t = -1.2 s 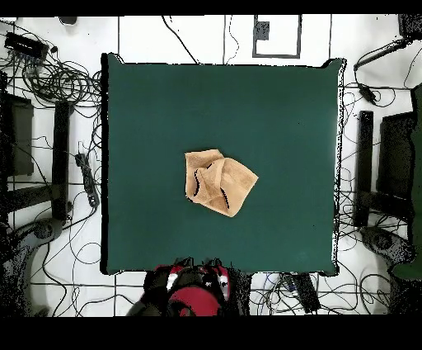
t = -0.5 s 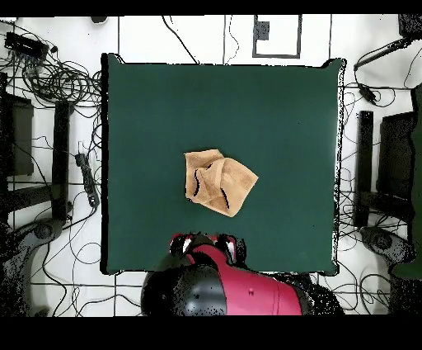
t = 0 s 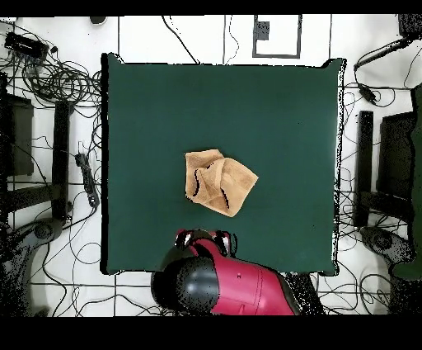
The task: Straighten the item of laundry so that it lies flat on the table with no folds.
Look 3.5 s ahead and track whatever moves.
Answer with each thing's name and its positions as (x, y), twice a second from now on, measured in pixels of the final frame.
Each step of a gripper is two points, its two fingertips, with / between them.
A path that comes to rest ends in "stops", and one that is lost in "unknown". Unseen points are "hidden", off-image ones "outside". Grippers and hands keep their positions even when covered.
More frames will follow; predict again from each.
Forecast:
gripper: (202, 231)/(218, 233) (199, 239)/(214, 240) (191, 234)/(206, 234) (187, 235)/(205, 235) (176, 215)/(194, 213) (167, 205)/(184, 203) (170, 205)/(185, 204) (174, 215)/(188, 215)

